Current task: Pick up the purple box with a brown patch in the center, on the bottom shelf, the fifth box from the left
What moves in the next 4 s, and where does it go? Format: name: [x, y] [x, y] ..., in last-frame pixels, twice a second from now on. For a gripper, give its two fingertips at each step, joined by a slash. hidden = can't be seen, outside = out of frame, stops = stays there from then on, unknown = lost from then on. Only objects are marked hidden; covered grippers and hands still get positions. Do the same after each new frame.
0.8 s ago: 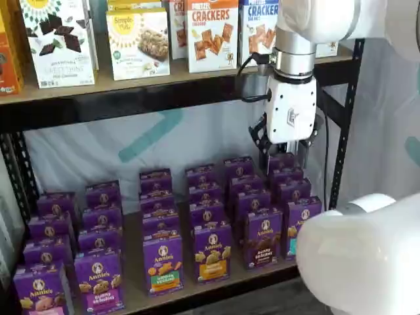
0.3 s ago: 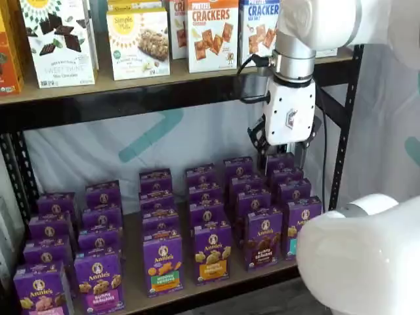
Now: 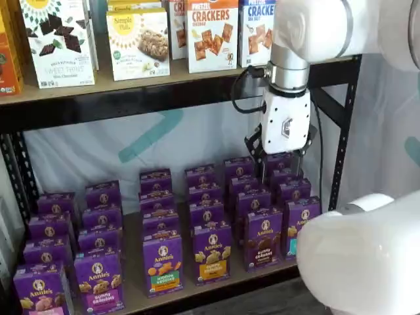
robot gripper: [262, 183]/[297, 177] [253, 193]/[286, 186] [251, 205]/[283, 198] [250, 215]/[280, 209] [250, 217]/[279, 211] [249, 219]/[277, 213] stops

